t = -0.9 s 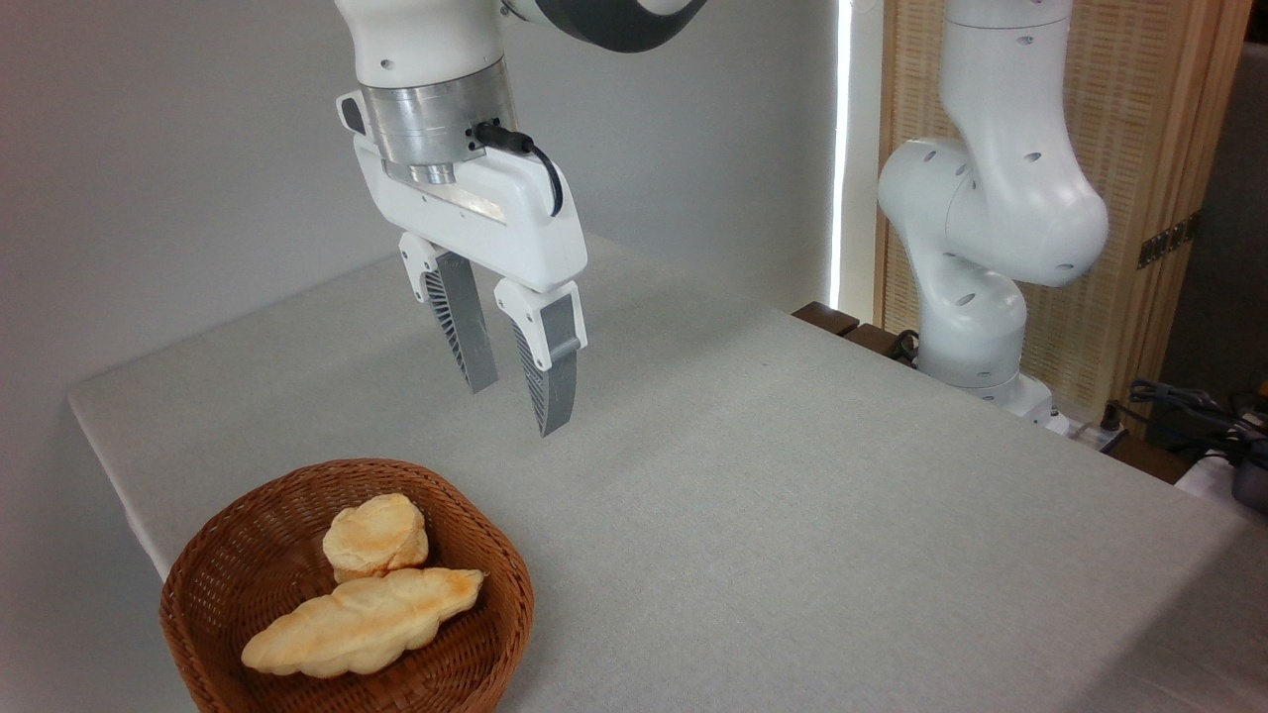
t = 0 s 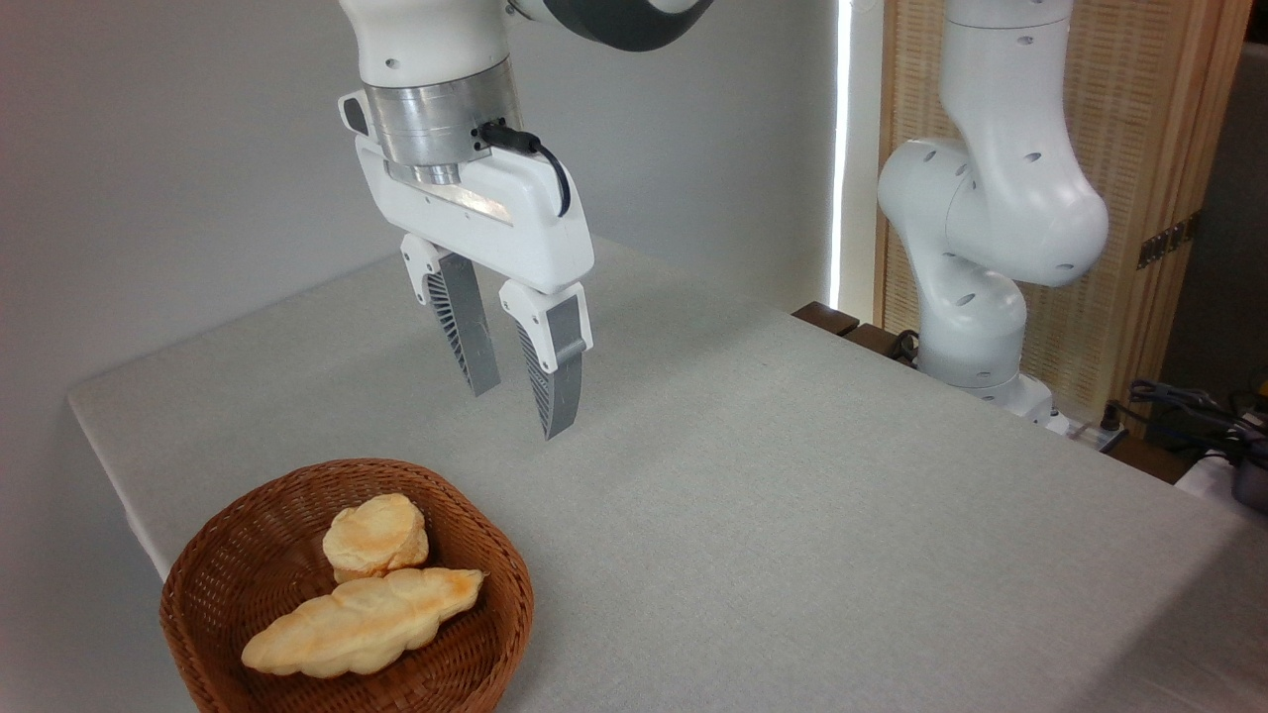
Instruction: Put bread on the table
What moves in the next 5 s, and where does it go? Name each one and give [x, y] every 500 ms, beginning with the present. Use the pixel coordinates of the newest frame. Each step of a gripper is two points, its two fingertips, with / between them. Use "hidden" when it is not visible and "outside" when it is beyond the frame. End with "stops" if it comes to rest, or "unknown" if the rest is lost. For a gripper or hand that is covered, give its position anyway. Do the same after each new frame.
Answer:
round bread bun: [374, 539] [374, 539] [374, 539] [374, 539] [374, 539] [374, 539] [372, 539] [371, 540] [373, 543] [365, 539] [363, 477]
robot gripper: [487, 390]/[559, 434] [486, 388]/[557, 432] [468, 393]/[539, 438] [447, 399]/[518, 446] [426, 405]/[496, 454] [392, 444]/[453, 500] [368, 487]/[419, 539] [357, 515]/[400, 563] [361, 525]/[396, 568] [353, 519]/[386, 558] [351, 448]/[384, 487]

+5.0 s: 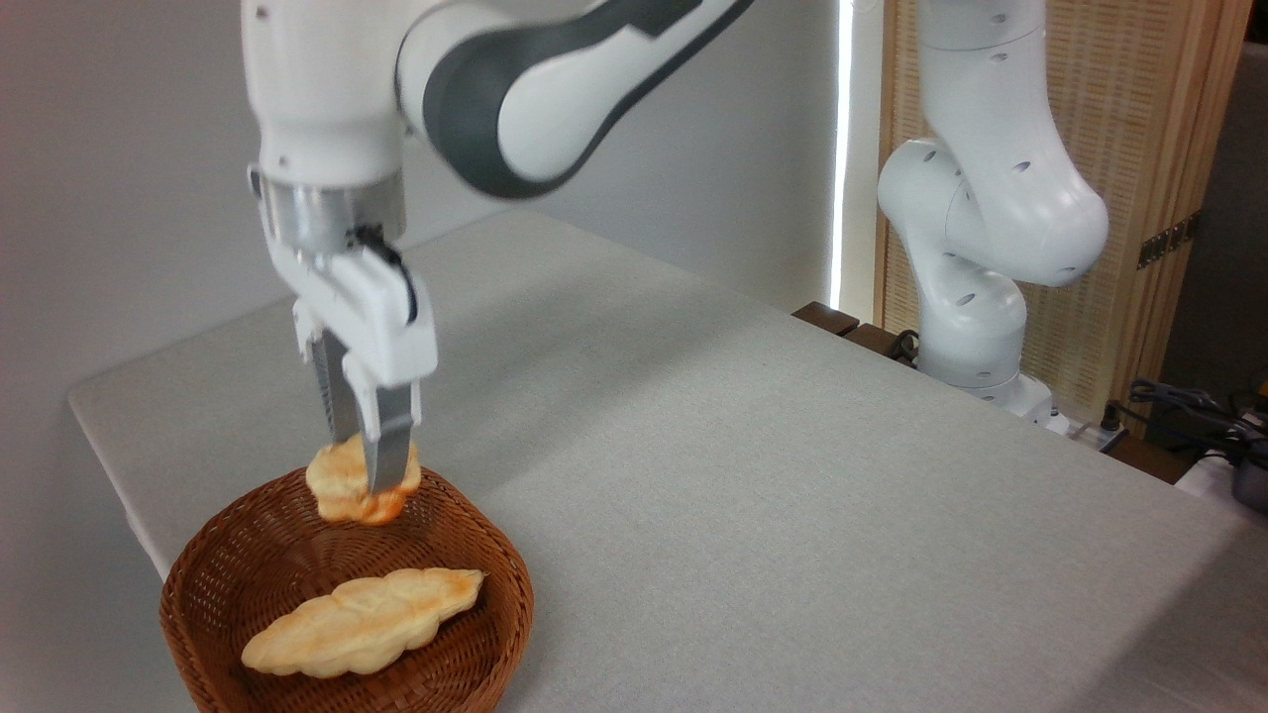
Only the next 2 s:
round bread bun: [363, 477] [453, 397] [506, 412] [518, 425] [535, 452]
robot gripper: [351, 448]/[384, 487] [434, 370]/[474, 404] [484, 389]/[526, 420] [490, 397]/[536, 430] [475, 390]/[530, 430]

